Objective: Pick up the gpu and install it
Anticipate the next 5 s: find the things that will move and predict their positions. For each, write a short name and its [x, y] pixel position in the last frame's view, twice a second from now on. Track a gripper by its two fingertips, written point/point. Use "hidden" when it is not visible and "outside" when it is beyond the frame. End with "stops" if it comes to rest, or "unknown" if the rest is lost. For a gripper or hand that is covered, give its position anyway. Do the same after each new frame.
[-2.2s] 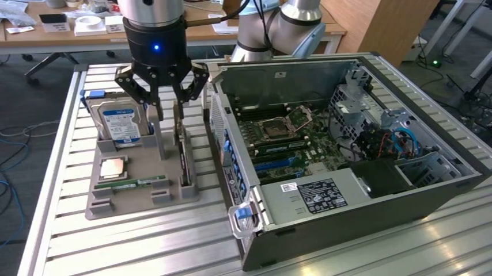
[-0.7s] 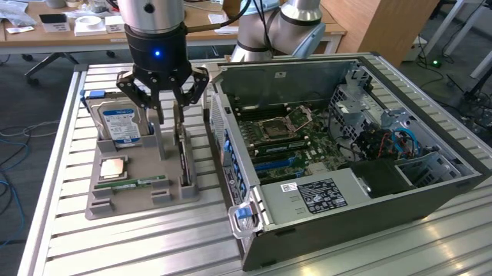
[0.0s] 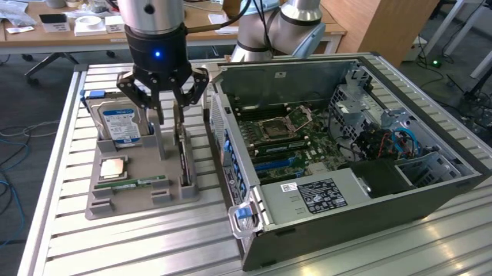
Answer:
gripper: [181, 117]/[163, 118] [181, 118]/[163, 120] [181, 119]/[163, 120] [181, 119]/[163, 120] [181, 120]/[163, 122] [181, 122]/[164, 124] [182, 124]/[164, 125] [182, 124]/[164, 126] [182, 125]/[164, 126] stops

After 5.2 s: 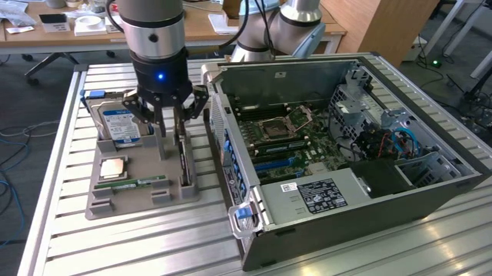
gripper: [182, 129]/[165, 131] [182, 131]/[165, 133] [182, 133]/[165, 134] [184, 132]/[167, 134] [189, 132]/[172, 134] [189, 137]/[173, 139] [189, 139]/[173, 141] [189, 142]/[173, 143] [190, 144]/[174, 145] stops

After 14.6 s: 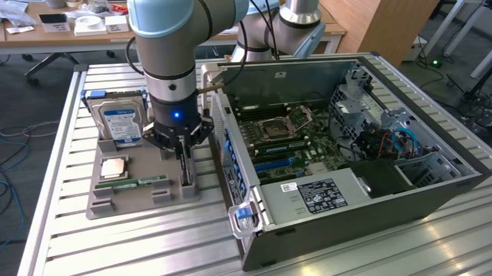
slim graphics card: [183, 152] [183, 151] [183, 150] [182, 147] [182, 143] [181, 137] [181, 130] [180, 122] [179, 116] [178, 110] [178, 108]
gripper: [187, 151]/[179, 152] [187, 151]/[179, 152] [187, 150]/[179, 152] [187, 147]/[179, 148] [186, 143]/[178, 144] [186, 137]/[177, 139] [185, 130]/[176, 131] [184, 123]/[175, 124] [184, 116]/[174, 117] [183, 110]/[173, 112] [183, 110]/[173, 111]

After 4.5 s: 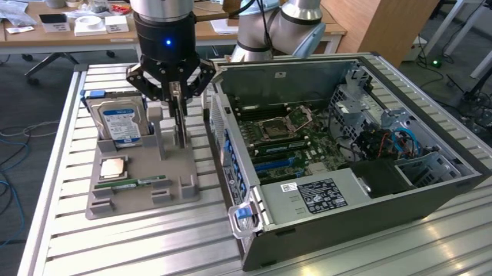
slim graphics card: [178, 110] [178, 108] [178, 105] [177, 102] [177, 99] [177, 97] [177, 96] [176, 96] [176, 93] [176, 90] [175, 86]
gripper: [183, 110]/[173, 112] [183, 110]/[173, 111] [183, 109]/[173, 110] [182, 104]/[173, 105] [182, 99]/[172, 100] [182, 97]/[172, 98] [182, 97]/[171, 98] [181, 96]/[171, 97] [181, 95]/[171, 96] [181, 91]/[171, 92] [181, 88]/[170, 89]

